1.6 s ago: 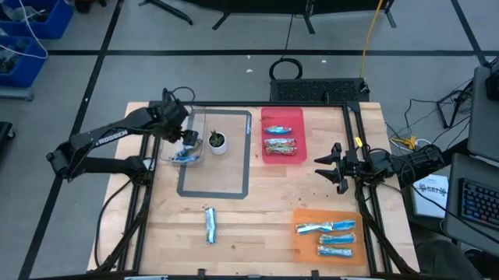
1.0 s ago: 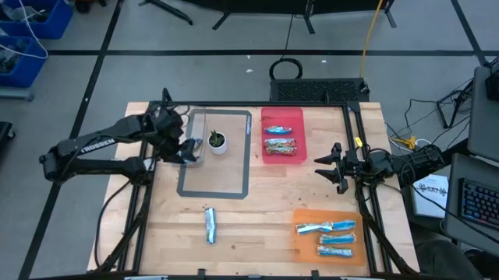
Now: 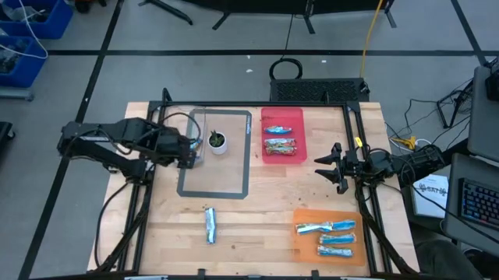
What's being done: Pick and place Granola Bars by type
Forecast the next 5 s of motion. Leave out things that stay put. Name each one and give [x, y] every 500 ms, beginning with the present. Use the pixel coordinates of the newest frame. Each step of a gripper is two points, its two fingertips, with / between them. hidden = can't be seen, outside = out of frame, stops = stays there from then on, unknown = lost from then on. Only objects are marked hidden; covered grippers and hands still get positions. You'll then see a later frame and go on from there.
robot's left gripper: [172, 161]/[186, 164] [186, 180]/[201, 183] [200, 218]/[207, 233] [202, 229]/[191, 244] [206, 228]/[192, 235] [213, 226]/[199, 230] [213, 228]/[200, 230] [215, 228]/[202, 230] [217, 229]/[204, 231] [209, 234]/[207, 234] [217, 235]/[216, 236]

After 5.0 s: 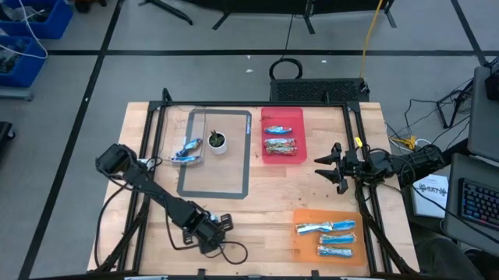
blue and silver granola bar: [216, 229] [228, 191] [241, 153] [228, 111] [203, 94] [192, 103] [187, 118] [184, 129] [184, 134] [185, 136] [186, 138]
robot's left gripper: [217, 235]/[216, 236] [242, 216]/[241, 217] [255, 160]/[255, 160] [230, 108]/[230, 109] [204, 89]/[204, 89] [194, 101]/[194, 102] [190, 115]/[190, 115] [188, 126]/[188, 127] [186, 131]/[186, 131] [188, 133]/[190, 135] [186, 128]/[193, 133]

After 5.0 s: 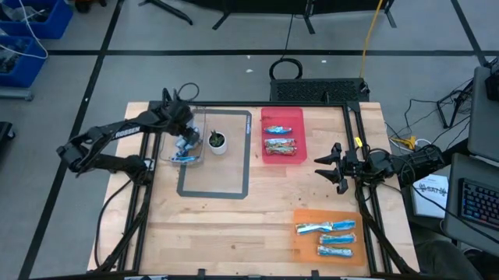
robot's left gripper: [186, 128]/[193, 133] [189, 114]/[199, 122] [218, 143]/[219, 157] [220, 185]/[216, 202] [203, 188]/[196, 203] [194, 185]/[188, 199] [194, 181]/[189, 194] [194, 173]/[189, 187] [195, 167]/[192, 183] stops

